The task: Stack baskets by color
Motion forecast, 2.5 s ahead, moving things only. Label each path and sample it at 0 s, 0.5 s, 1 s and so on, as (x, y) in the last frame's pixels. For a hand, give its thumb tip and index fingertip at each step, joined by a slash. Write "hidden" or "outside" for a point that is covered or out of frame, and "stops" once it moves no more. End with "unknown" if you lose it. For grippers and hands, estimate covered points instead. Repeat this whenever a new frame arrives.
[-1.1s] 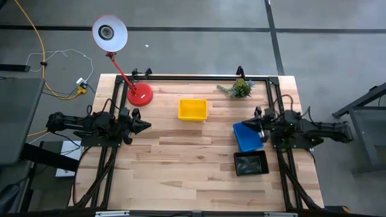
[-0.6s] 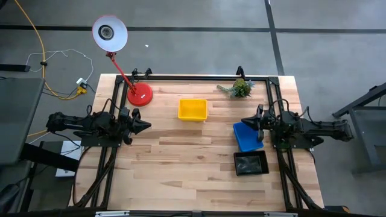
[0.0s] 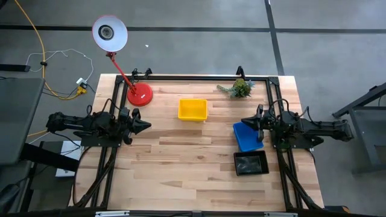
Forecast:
human hand: outside outside (0, 188)/(4, 180) (0, 193)/(7, 187) (0, 195)/(6, 190) (0, 195)/(6, 190)

